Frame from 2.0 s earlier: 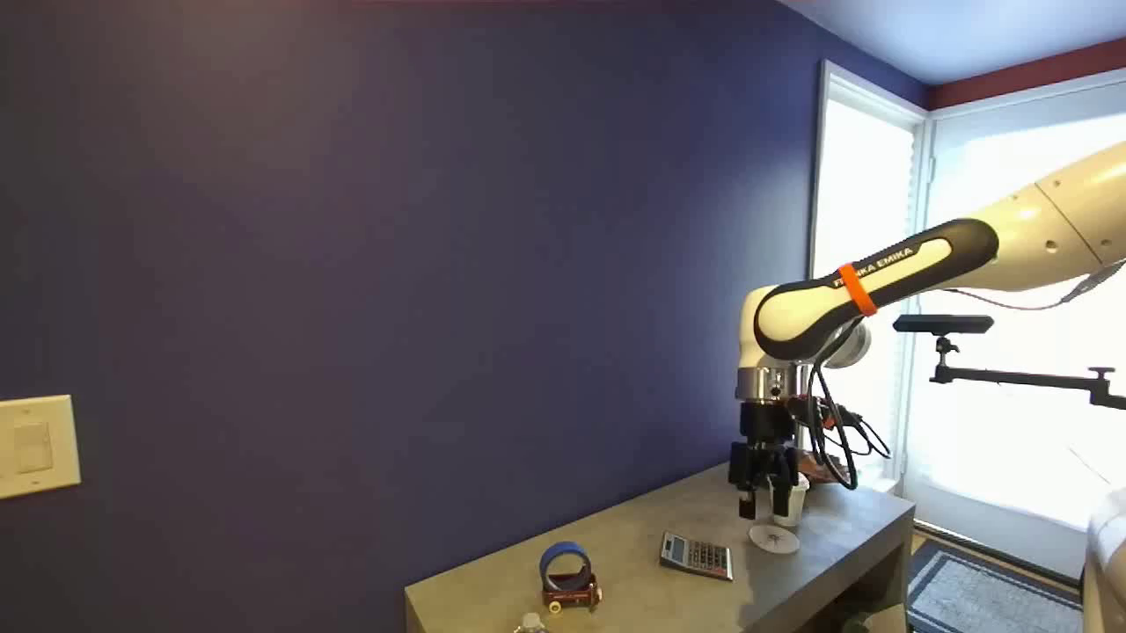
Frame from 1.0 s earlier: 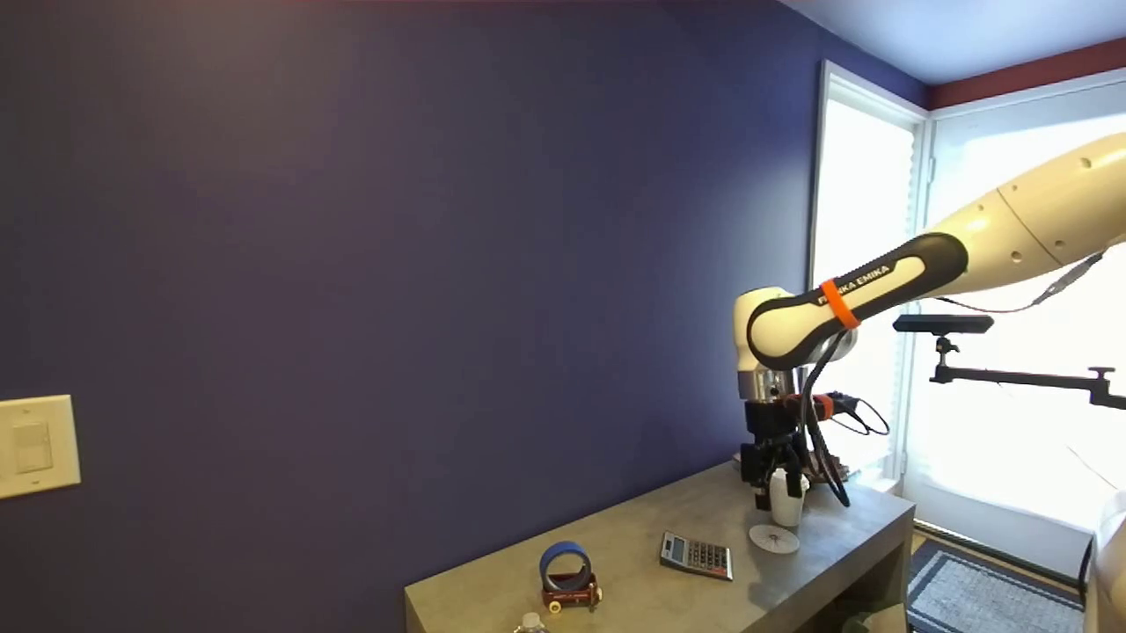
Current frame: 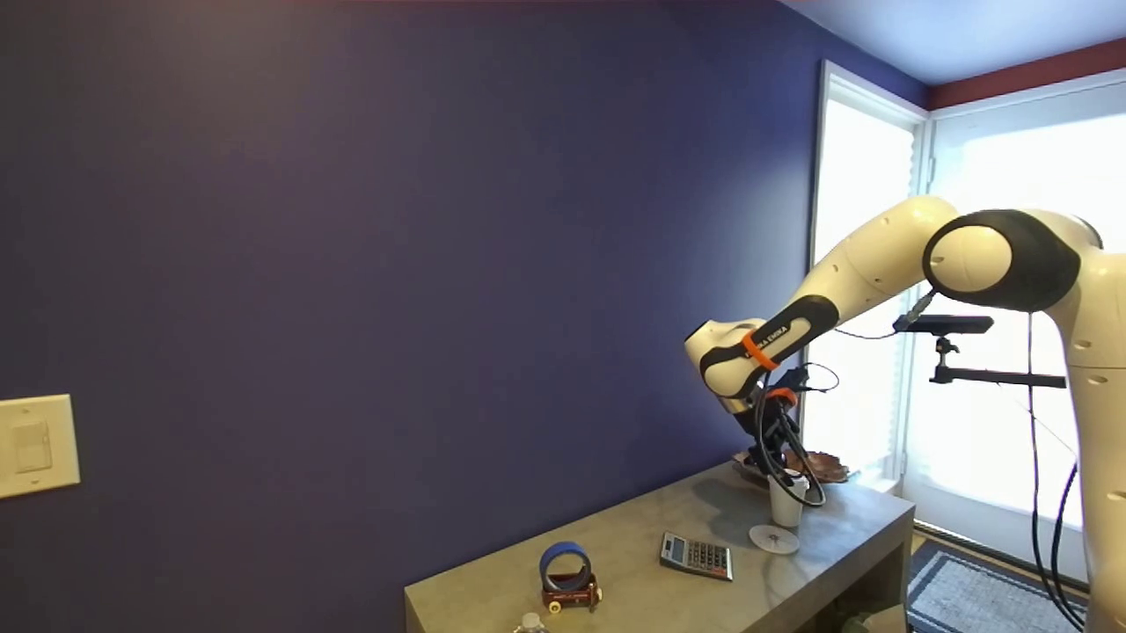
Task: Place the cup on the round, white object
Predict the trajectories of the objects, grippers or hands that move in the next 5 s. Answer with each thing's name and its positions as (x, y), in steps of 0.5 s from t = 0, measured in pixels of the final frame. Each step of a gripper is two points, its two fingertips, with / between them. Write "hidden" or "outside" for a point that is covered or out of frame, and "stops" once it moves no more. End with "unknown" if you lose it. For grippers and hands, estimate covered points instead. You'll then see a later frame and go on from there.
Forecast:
gripper: (804, 456)/(790, 483) (803, 455)/(789, 482) (795, 457)/(787, 485) (773, 459)/(775, 486) (766, 476)/(771, 502) (766, 481)/(773, 507) (765, 480)/(773, 506) (763, 484)/(777, 510) (772, 490)/(787, 516) (776, 487)/(793, 512) (780, 491)/(795, 510)

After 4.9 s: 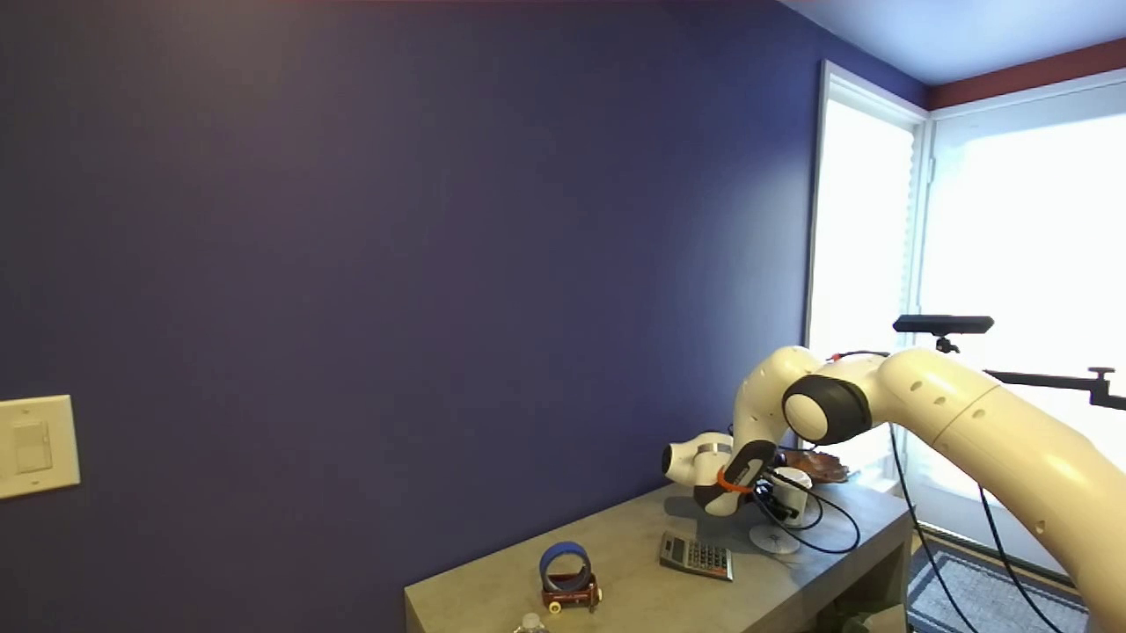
gripper: (778, 490)/(795, 512) (784, 492)/(794, 505) (783, 490)/(791, 500) (775, 492)/(784, 503) (775, 503)/(785, 514) (773, 510)/(783, 522) (766, 504)/(783, 529) (760, 502)/(778, 528) (741, 494)/(756, 521) (737, 482)/(745, 507) (740, 455)/(748, 481)

